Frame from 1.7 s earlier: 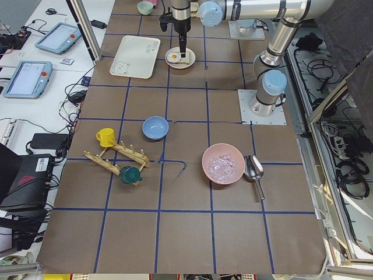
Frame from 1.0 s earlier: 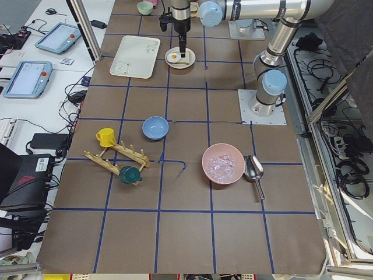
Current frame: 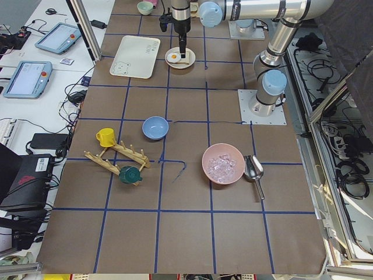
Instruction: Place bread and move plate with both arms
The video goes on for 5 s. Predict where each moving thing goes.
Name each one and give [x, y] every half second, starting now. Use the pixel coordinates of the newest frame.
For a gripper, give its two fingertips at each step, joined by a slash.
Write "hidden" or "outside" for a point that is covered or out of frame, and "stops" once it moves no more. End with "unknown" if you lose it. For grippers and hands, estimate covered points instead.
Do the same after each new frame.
brown-crusted bread slice: [190, 8] [190, 8] [190, 8] [190, 7] [190, 6] [188, 7] [185, 11] [181, 25] [177, 39] [177, 47] [178, 52]
right gripper: outside outside outside outside outside outside [184, 8]/[184, 11] [181, 22]/[181, 25] [178, 36]/[178, 39] [178, 43]/[178, 46] [179, 47]/[179, 51]

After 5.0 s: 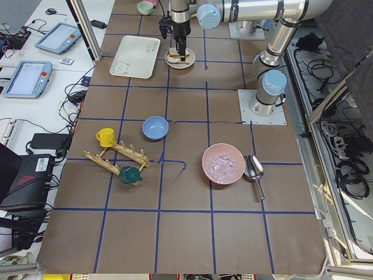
round cream plate: [180, 58] [180, 58] [180, 58] [180, 58] [180, 58] [180, 58] [180, 58] [180, 58] [177, 55] [172, 51] [157, 48]
brown-crusted bread slice: [178, 52] [179, 52] [179, 53] [179, 53] [179, 53] [179, 53] [179, 53] [179, 53] [176, 50] [170, 46] hidden
left gripper: [183, 61]/[183, 57] [180, 65]/[180, 60] [176, 68]/[176, 64] [173, 71]/[173, 67] [173, 74]/[173, 69] [175, 74]/[175, 69] [176, 72]/[176, 68] [177, 70]/[177, 67] [174, 66]/[174, 64] [169, 62]/[169, 59] [154, 61]/[154, 58]
right gripper: [179, 47]/[179, 51] [179, 47]/[179, 51] [180, 46]/[180, 50] [180, 46]/[180, 50] [182, 46]/[182, 51] [182, 47]/[182, 50] [182, 47]/[182, 50] [182, 47]/[182, 50] [179, 44]/[179, 47] [175, 40]/[175, 42] [161, 38]/[161, 40]

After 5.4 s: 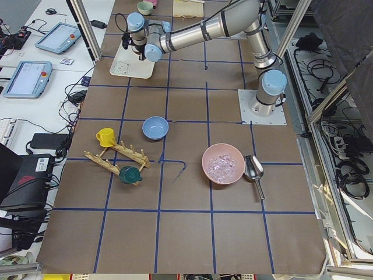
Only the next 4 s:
round cream plate: [146, 47] [137, 50] [137, 53] stops
left gripper: [142, 60]/[142, 58] [131, 64]/[131, 61] [130, 65]/[130, 63] [130, 67]/[131, 63] [139, 61]/[139, 57] [150, 53]/[149, 49] [161, 52]/[160, 47] [168, 54]/[167, 49] [173, 55]/[172, 50]
right gripper: [149, 36]/[149, 38] [142, 40]/[142, 42] [141, 42]/[141, 45] [142, 44]/[142, 47] outside outside outside outside outside

